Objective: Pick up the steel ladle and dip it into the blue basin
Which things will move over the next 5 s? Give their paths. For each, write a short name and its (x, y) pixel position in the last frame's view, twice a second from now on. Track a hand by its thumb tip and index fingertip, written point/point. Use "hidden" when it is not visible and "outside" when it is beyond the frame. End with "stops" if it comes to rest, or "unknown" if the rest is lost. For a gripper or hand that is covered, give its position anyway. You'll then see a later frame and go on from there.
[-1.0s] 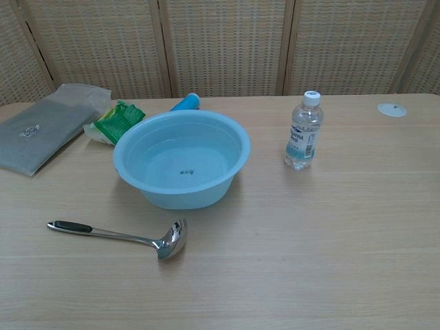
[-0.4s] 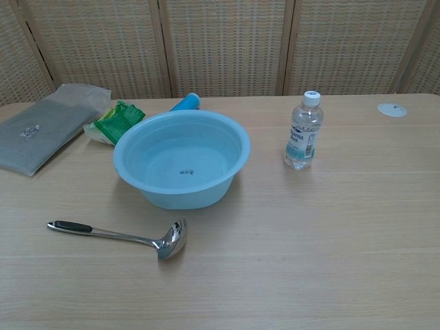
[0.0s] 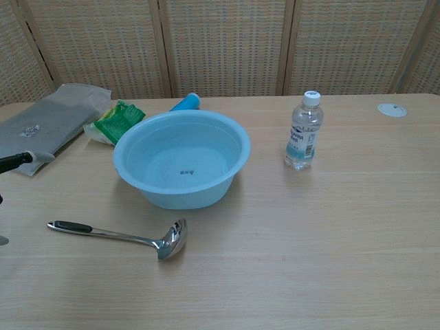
steel ladle with black handle: (124, 237) (124, 237) (124, 237) (124, 237) (124, 237) (123, 238) (121, 240) (117, 228) (110, 207) (116, 165) (131, 109)
left robot hand: (8, 241)/(54, 158) (45, 237)/(72, 197) (63, 232)/(79, 210) (69, 232)/(83, 214) (75, 234)/(88, 218) (77, 239)/(88, 224) (74, 236)/(80, 224) (66, 221)/(71, 208) (52, 199)/(57, 185) (55, 159)/(60, 144) (75, 105)/(80, 93)

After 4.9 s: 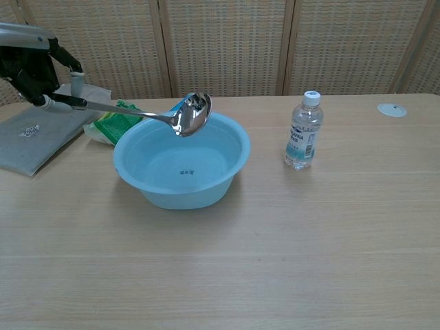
steel ladle with black handle: (131, 112) (137, 105) (153, 132) (161, 141) (168, 148) (168, 142) (164, 132) (161, 115) (153, 111) (147, 107) (142, 104)
left robot hand: (71, 109)/(76, 96) (92, 99)/(98, 89) (115, 121)/(120, 111) (125, 126)/(129, 117) (133, 131)/(138, 122) (132, 125)/(137, 116) (126, 116)/(131, 107) (120, 100)/(125, 90) (112, 97)/(116, 87) (106, 90)/(109, 82) (100, 85)/(104, 77)

